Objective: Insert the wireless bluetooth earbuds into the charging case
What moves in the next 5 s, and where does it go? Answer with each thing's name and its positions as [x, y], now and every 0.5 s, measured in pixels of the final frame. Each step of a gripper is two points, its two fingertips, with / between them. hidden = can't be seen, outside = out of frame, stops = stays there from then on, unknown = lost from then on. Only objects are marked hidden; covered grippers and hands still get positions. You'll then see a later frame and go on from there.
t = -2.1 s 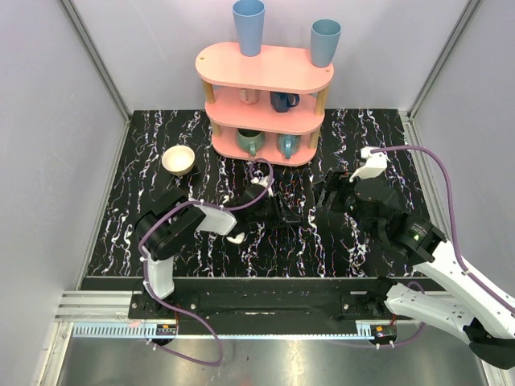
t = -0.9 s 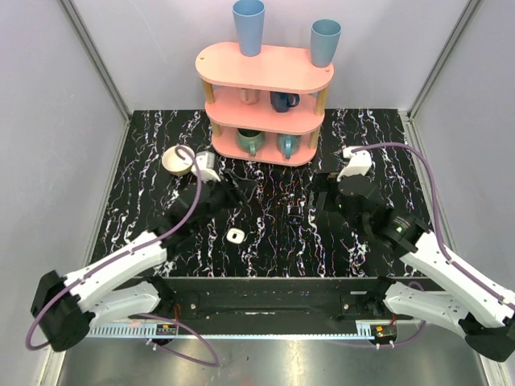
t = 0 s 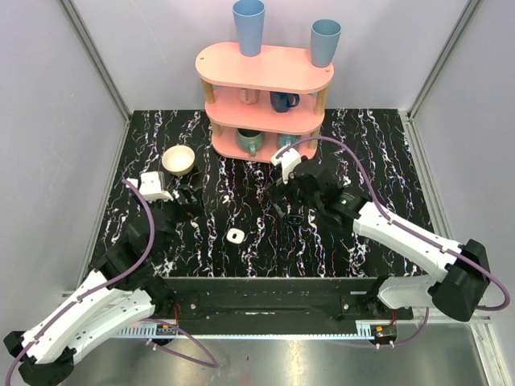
white charging case: [235, 236] hidden hidden hidden hidden hidden [237, 226] [246, 195] [259, 195] [259, 198] [257, 199]
left gripper: [201, 190]/[201, 214] [192, 189]/[196, 214] [183, 189]/[192, 214] [182, 185]/[192, 213] [184, 185]/[194, 213] [186, 186]/[195, 213] [197, 189]/[201, 215] [232, 200]/[215, 222] [235, 193]/[245, 217] [244, 195]/[250, 217] [249, 196]/[252, 214]
right gripper: [281, 216]/[266, 191] [265, 236]/[247, 215] [251, 253]/[229, 236] [248, 253]/[226, 236] [248, 252]/[227, 235] [247, 251]/[228, 235] [244, 235]/[235, 223] [250, 204]/[248, 193] [259, 203]/[265, 191] stops

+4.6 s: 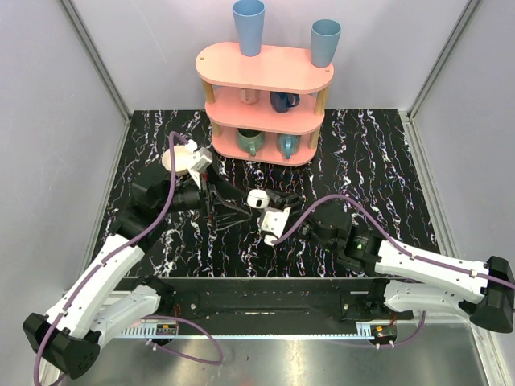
white charging case: [257, 199] [256, 199] [255, 199] [255, 199] [251, 199] [235, 198] [228, 191] [228, 192] [229, 193] stops
left gripper: [245, 195]/[250, 217] [251, 197]/[253, 213] [256, 198]/[255, 209] [257, 200]/[256, 207] [253, 201]/[253, 206] [237, 198]/[239, 204] [229, 191]/[233, 198] [229, 193]/[233, 199] [230, 194]/[233, 201] [230, 196]/[234, 203] [231, 199]/[235, 205]
right gripper: [261, 206]/[266, 191] [260, 206]/[265, 191] [259, 207]/[263, 191] [259, 207]/[263, 191] [258, 206]/[268, 185] [254, 190]/[281, 162] [238, 194]/[260, 170] [234, 199]/[248, 180] [234, 198]/[245, 183] [234, 193]/[247, 180] [235, 188]/[250, 175]

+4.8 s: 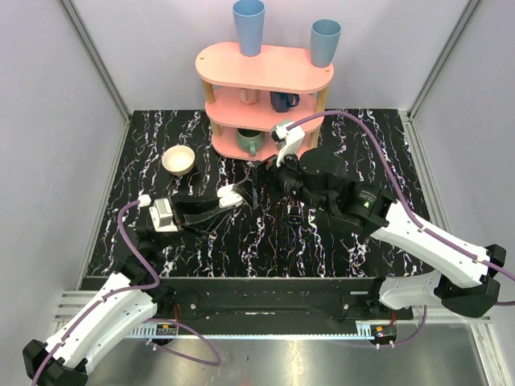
white charging case: [230, 196] [229, 196] [227, 195] [228, 196] [232, 199] [233, 203] [233, 202] [232, 197] [217, 192] [207, 193] [200, 196]
left gripper: [232, 199]/[235, 205] [231, 198]/[234, 205] [229, 198]/[233, 204] [231, 199]/[234, 206] [235, 202]/[237, 210] [237, 206]/[239, 214] [236, 205]/[238, 213] [234, 201]/[236, 209] [220, 196]/[223, 203] [209, 197]/[213, 203] [200, 200]/[205, 206]
right gripper: [234, 189]/[248, 177] [236, 186]/[256, 170] [239, 184]/[263, 164] [232, 202]/[247, 179] [229, 205]/[240, 184] [229, 201]/[237, 188] [231, 203]/[239, 187] [237, 205]/[245, 181] [278, 191]/[266, 162] [263, 183]/[256, 163] [231, 190]/[229, 176]

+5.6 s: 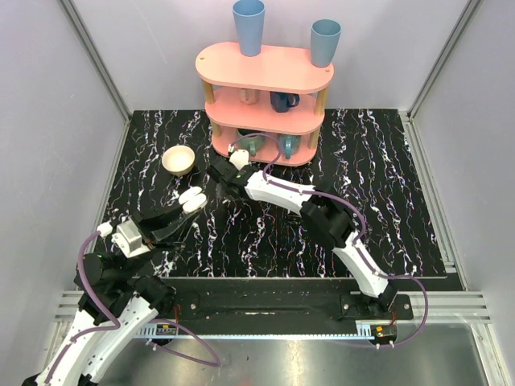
right gripper: [220, 198]/[212, 179] [218, 198]/[210, 178] [217, 200]/[209, 180] [220, 201]/[212, 185] [221, 201]/[212, 185] [232, 211]/[221, 194] [240, 219]/[229, 202] [244, 226]/[233, 209] [243, 224]/[235, 208] stops

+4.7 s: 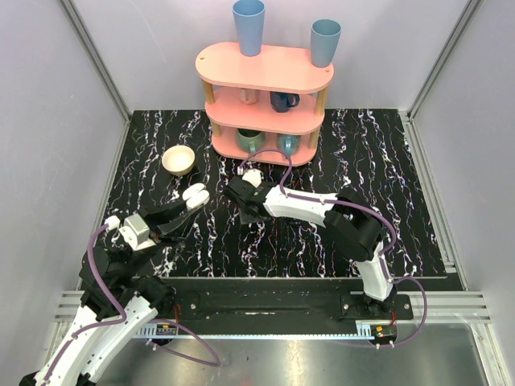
right gripper: [242, 224]/[237, 209] [242, 226]/[237, 212] [241, 226]/[237, 212] [240, 225]/[237, 213] [241, 225]/[238, 216] [243, 224]/[240, 219] [244, 224]/[241, 220] [244, 224]/[241, 220] [244, 224]/[241, 221] [246, 220]/[243, 217] [251, 209]/[247, 206]

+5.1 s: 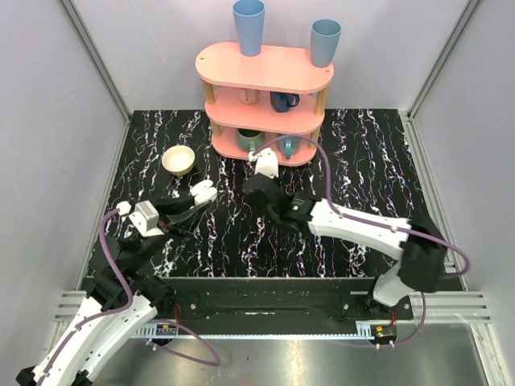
white charging case: [204, 192] [214, 185] [217, 183] [217, 182] [216, 182] [215, 182] [214, 184] stops
white earbud: hidden [270, 155] [245, 165] [233, 173] [225, 178] [221, 181] [219, 182] stops
left gripper: [205, 196]/[209, 202] [216, 189]/[220, 195] [219, 187]/[223, 193] [218, 186]/[222, 193] [218, 186]/[222, 192] [217, 187]/[221, 193] [216, 188]/[220, 195] stops
right gripper: [252, 206]/[249, 203] [268, 160]/[272, 156] [243, 168]/[247, 165] [231, 175]/[235, 171] [223, 180]/[227, 176] [219, 182]/[224, 178] [218, 184]/[223, 178] stops

